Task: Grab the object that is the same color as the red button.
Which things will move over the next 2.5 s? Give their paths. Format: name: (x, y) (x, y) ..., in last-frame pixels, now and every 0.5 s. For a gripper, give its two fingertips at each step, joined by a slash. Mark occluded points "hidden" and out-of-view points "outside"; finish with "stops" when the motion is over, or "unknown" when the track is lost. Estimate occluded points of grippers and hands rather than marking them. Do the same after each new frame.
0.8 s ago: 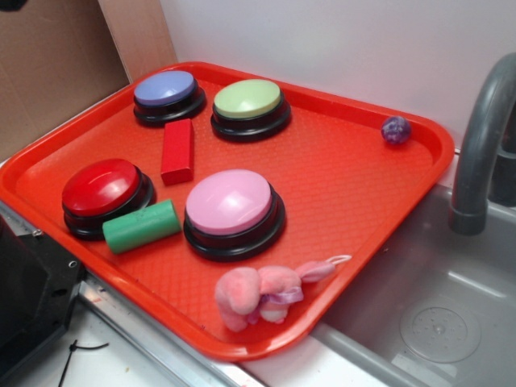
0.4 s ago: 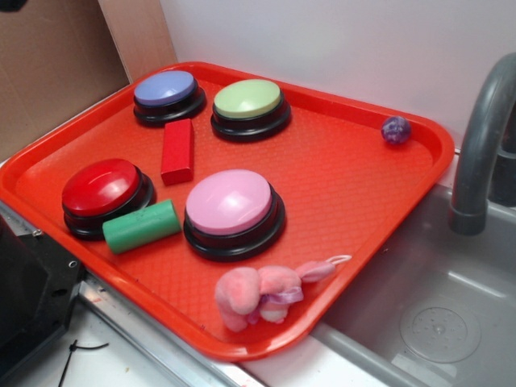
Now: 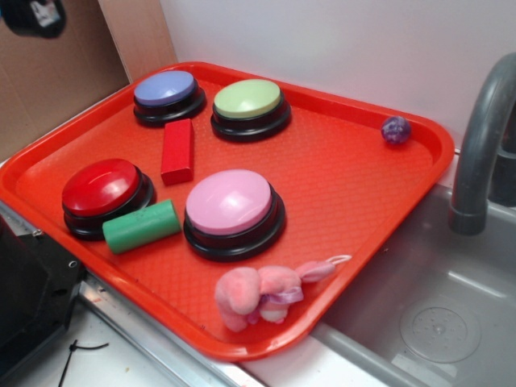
red rectangular block: (177, 152) (177, 152) (178, 152) (179, 152) (175, 151) (158, 124)
robot's right gripper: outside/(49, 31) (59, 89)/(122, 87) (128, 135)/(187, 128) (162, 163)/(216, 155) (164, 162)/(203, 155) (149, 145)/(189, 143)

